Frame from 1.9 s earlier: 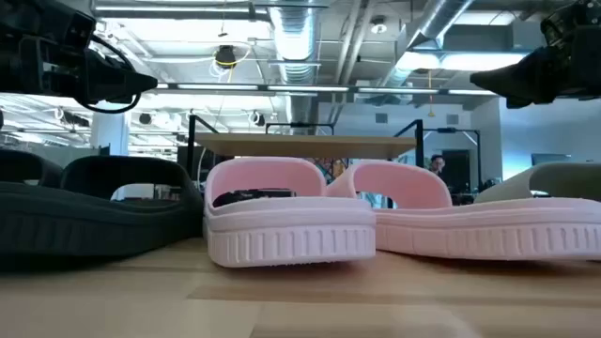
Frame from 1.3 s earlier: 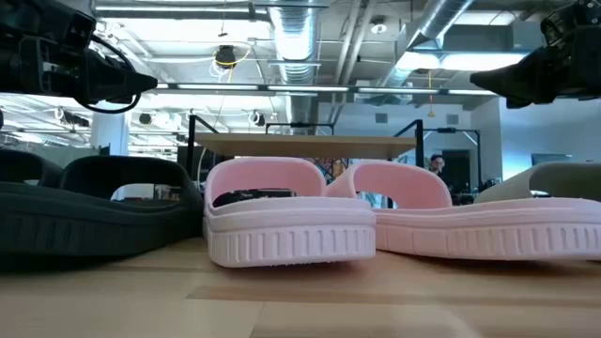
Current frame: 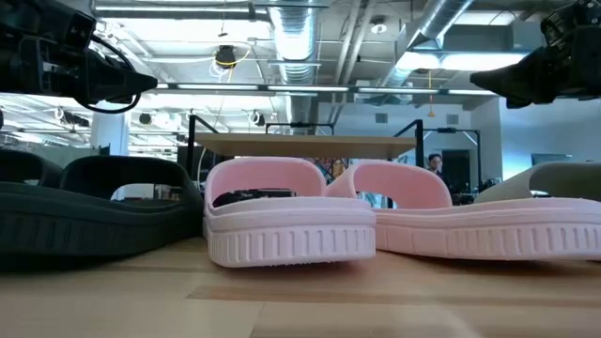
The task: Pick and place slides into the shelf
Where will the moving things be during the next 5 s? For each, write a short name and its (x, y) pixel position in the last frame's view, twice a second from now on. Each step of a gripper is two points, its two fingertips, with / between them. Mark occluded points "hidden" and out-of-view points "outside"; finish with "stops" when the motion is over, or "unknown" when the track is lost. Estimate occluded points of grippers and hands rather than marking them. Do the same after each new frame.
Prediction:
robot's left gripper: (156, 86)/(156, 86) (156, 86)/(156, 86) (156, 86)/(156, 86) (157, 81)/(157, 81) (158, 84)/(158, 84) (159, 86)/(159, 86) (154, 83)/(154, 83) (154, 84)/(154, 84) outside outside (188, 15)/(188, 15)
robot's right gripper: (470, 79)/(470, 79) (471, 79)/(471, 79) (471, 79)/(471, 79) (471, 78)/(471, 78) (470, 74)/(470, 74) (470, 62)/(470, 62) outside outside (416, 10)/(416, 10) (403, 38)/(403, 38) (406, 33)/(406, 33)

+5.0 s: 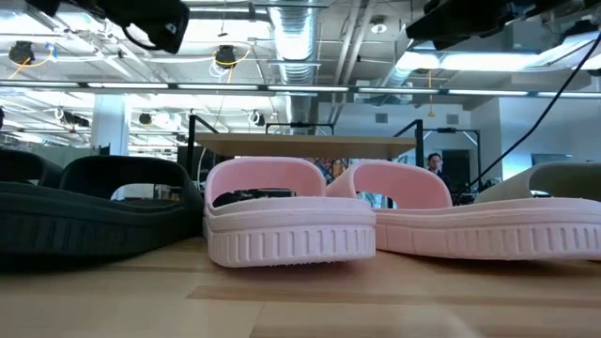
black slide sandal: (14, 188) (14, 188) (14, 188) (14, 188) (14, 188) (14, 188) (14, 188) (15, 184) (31, 151) (83, 79) (149, 73)
robot's left gripper: (188, 15)/(188, 15) (177, 28)/(177, 28) (136, 79)/(134, 80) (75, 97)/(56, 102) (37, 101)/(8, 104) (26, 136)/outside (33, 152)/(6, 164) (39, 159)/(33, 163) (52, 124)/(52, 125) (143, 67)/(143, 67) (230, 40)/(230, 40)
robot's right gripper: (406, 33)/(406, 33) (411, 41)/(411, 41) (415, 49)/(415, 49) (415, 49)/(415, 49) (415, 49)/(415, 49) (416, 53)/(416, 53) (416, 52)/(416, 52) (416, 53)/(416, 53) (416, 53)/(416, 53) (417, 55)/(417, 55) (423, 65)/(423, 65)

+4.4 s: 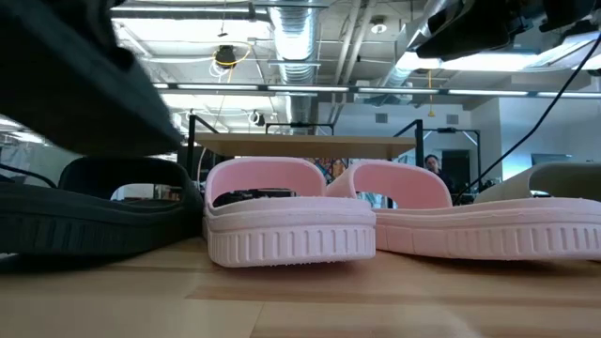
black slide sandal: (70, 80) (136, 74) (201, 69) (266, 63) (266, 97) (256, 110) (246, 117) (243, 119) (239, 121) (236, 123) (234, 124)
robot's left gripper: (124, 75)/(124, 75) (223, 40)/(223, 40) (231, 41)/(231, 41) (275, 62)/(275, 62) (270, 95)/(270, 95) (261, 114)/(261, 114) (254, 120)/(254, 120) (248, 127)/(248, 127) (245, 130)/(244, 131) (244, 126)/(243, 130) (243, 117)/(241, 122)
robot's right gripper: (416, 53)/(416, 53) (422, 65)/(422, 65) (423, 65)/(423, 65) (422, 64)/(422, 64) (421, 79)/(421, 79) (419, 111)/(419, 111) (415, 101)/(415, 101) (421, 97)/(421, 97) stops

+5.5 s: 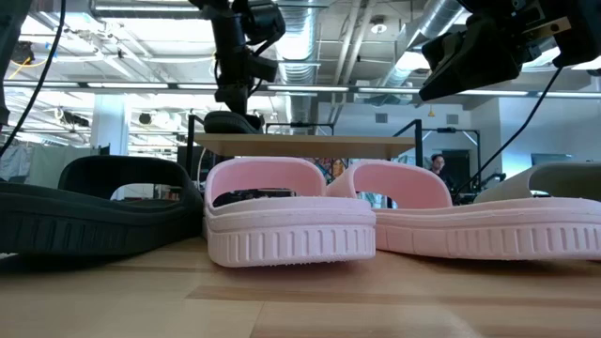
black slide sandal: (97, 210) (97, 210) (97, 210) (97, 210) (97, 210) (97, 210) (97, 210) (97, 210) (98, 208) (103, 205) (119, 197)
robot's left gripper: (243, 119)/(241, 123) (239, 103)/(238, 107) (224, 36)/(222, 36) outside outside stops
robot's right gripper: (419, 95)/(419, 95) (418, 94)/(418, 94) (392, 38)/(392, 38) outside (163, 26)/(165, 27) (119, 79)/(133, 60) (113, 125)/(126, 104) (137, 156)/(148, 137) (146, 166)/(156, 150) (154, 168)/(159, 161) (159, 163)/(159, 163)

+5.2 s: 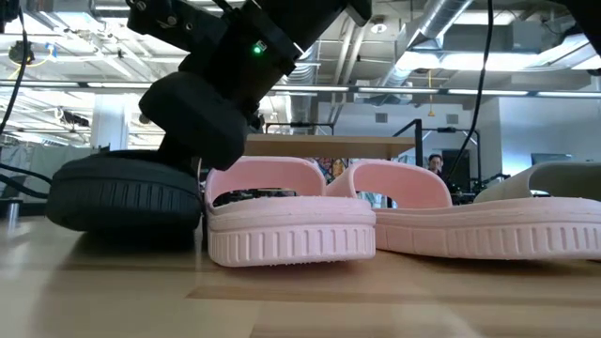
black slide sandal: (125, 193) (131, 170) (133, 128) (184, 103) (234, 79) (265, 73) (282, 78) (289, 84) (290, 89) (292, 94) (306, 93)
robot's right gripper: (161, 159)/(161, 159) (161, 144)/(161, 144) (167, 105)/(167, 105) (205, 71)/(205, 71) (254, 66)/(254, 66) (291, 34)/(291, 34) (301, 54)/(301, 54) (288, 73)/(288, 73) (293, 90)/(293, 90) (296, 86)/(296, 86) (313, 85)/(313, 85)

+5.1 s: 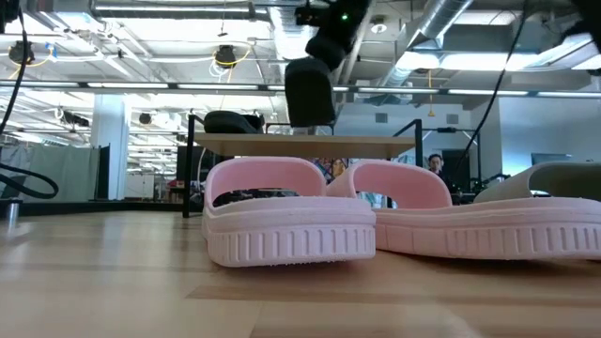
black slide sandal: (309, 93) (311, 109) (299, 104) (292, 112) (285, 119) (280, 128) stops
robot's right gripper: (315, 81)/(315, 81) (316, 95)/(316, 95) (308, 94)/(308, 94) (305, 95)/(305, 95) (303, 108)/(303, 108) (289, 121)/(289, 121) (289, 122)/(290, 120) (287, 125)/(292, 120) (284, 125)/(291, 118) (282, 124)/(289, 117) (279, 119)/(286, 112)

